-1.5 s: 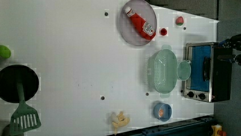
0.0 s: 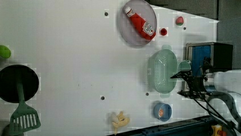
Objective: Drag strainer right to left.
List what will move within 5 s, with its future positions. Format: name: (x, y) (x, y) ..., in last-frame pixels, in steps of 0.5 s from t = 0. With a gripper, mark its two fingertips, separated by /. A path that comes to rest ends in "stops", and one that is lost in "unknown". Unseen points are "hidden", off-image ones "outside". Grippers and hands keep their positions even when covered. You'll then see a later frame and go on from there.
green oval strainer: (163, 71) (163, 71) (163, 71) (162, 71) (157, 71) (148, 74) (137, 79) (131, 78) (117, 77) (103, 77) (97, 79)
black robot gripper: (170, 78)/(177, 93) (165, 61)/(168, 78) (158, 66)/(159, 81) (154, 65)/(154, 80) (149, 64)/(150, 80) (139, 66)/(140, 83) (126, 72)/(128, 88) (119, 69)/(122, 86) (104, 67)/(106, 85) (88, 67)/(91, 86) (82, 71)/(85, 90)

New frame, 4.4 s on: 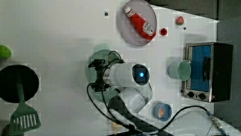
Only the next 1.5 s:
green oval strainer: (104, 76) (97, 79) stops
black robot gripper: (90, 67)/(92, 85) (82, 71)/(85, 90) (85, 72)/(90, 93) (128, 71)/(136, 94)

